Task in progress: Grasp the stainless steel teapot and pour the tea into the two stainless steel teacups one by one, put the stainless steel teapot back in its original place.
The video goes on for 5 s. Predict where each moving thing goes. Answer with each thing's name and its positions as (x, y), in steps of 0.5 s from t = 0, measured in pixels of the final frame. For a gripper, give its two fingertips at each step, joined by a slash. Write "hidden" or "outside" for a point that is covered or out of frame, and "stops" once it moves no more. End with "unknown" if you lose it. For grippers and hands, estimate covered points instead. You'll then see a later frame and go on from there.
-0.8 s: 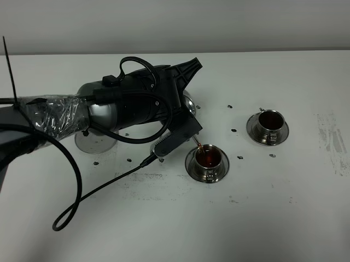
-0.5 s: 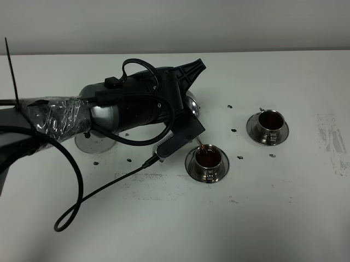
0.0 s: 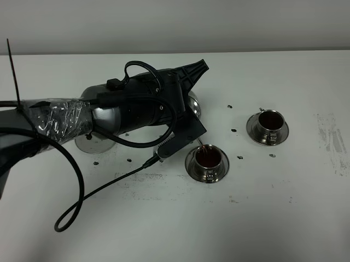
stainless steel teapot: (177, 115) (177, 115) (174, 117) (171, 118) (170, 115) (163, 124) (153, 150) (151, 163) (141, 147) (106, 115) (82, 106)
black robot gripper: (162, 100)/(159, 108) (162, 100)/(159, 108) (156, 102)/(153, 110) (150, 104)/(146, 112) (144, 107)/(142, 114) (134, 125)/(135, 132) (124, 157)/(127, 165) (125, 171)/(128, 178) (116, 157)/(120, 163) (85, 129)/(91, 134) (64, 124)/(70, 128)

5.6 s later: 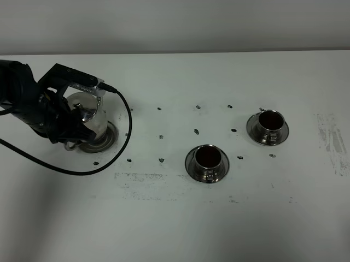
stainless steel teapot: (87, 117) (93, 121) stops
black robot gripper: (70, 134)/(77, 138) (76, 139)/(82, 142) (77, 140)/(84, 144) (78, 141)/(84, 144) (74, 140)/(87, 146) (65, 129)/(83, 131) (44, 84)/(49, 98) outside outside outside outside

